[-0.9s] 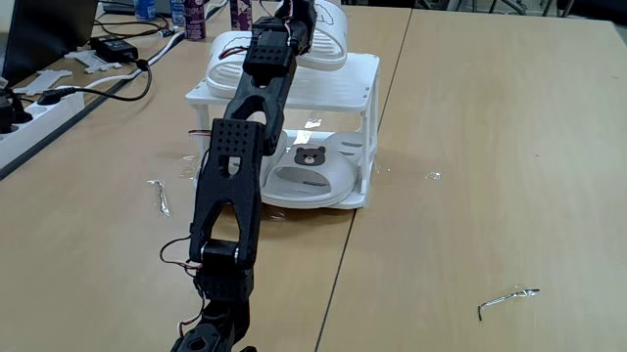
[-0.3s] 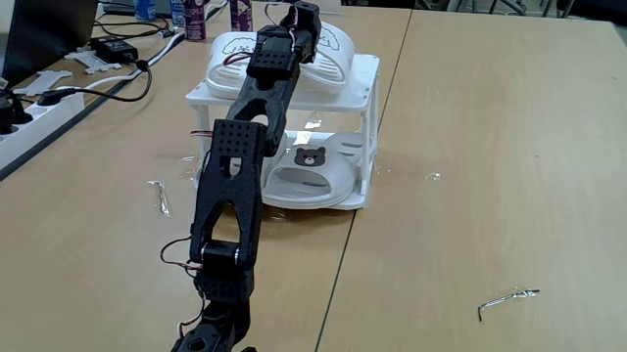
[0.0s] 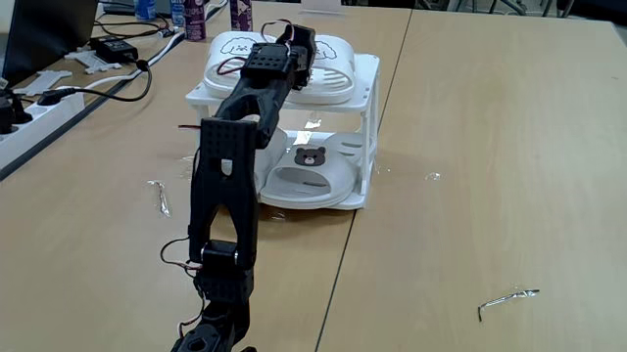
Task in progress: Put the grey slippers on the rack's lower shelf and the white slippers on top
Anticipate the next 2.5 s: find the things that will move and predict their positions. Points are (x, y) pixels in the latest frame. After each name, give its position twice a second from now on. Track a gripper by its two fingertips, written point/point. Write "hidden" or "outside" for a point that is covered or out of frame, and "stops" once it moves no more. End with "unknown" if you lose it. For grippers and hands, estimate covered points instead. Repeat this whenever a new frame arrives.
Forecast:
gripper: (313, 49)/(306, 75) (300, 31)/(299, 35) (284, 66)/(284, 66) (198, 68)/(198, 67) (173, 101)/(173, 101) (173, 101)/(173, 101)

